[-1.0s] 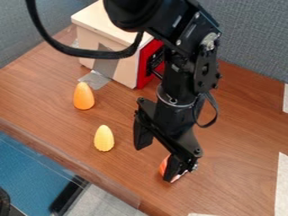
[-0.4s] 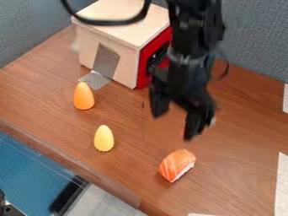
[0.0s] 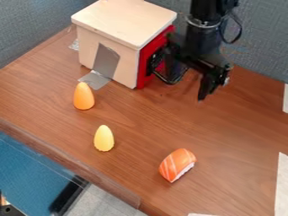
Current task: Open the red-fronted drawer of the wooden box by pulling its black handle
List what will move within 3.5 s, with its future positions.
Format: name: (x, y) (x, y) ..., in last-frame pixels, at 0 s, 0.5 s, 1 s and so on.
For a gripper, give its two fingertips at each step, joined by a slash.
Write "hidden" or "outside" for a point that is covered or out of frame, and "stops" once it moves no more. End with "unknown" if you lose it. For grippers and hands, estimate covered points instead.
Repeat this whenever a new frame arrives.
red-fronted wooden drawer: (132, 50) (132, 50) (132, 50) (132, 50) (141, 53) (152, 57) (170, 64) (181, 68)
black robot gripper: (170, 79)/(200, 99) (174, 70)/(201, 87) (170, 70)/(194, 84) (169, 74)/(186, 88) (180, 81)/(193, 91) (195, 89)/(202, 93) (214, 96)/(220, 100) (225, 98)/(232, 103)

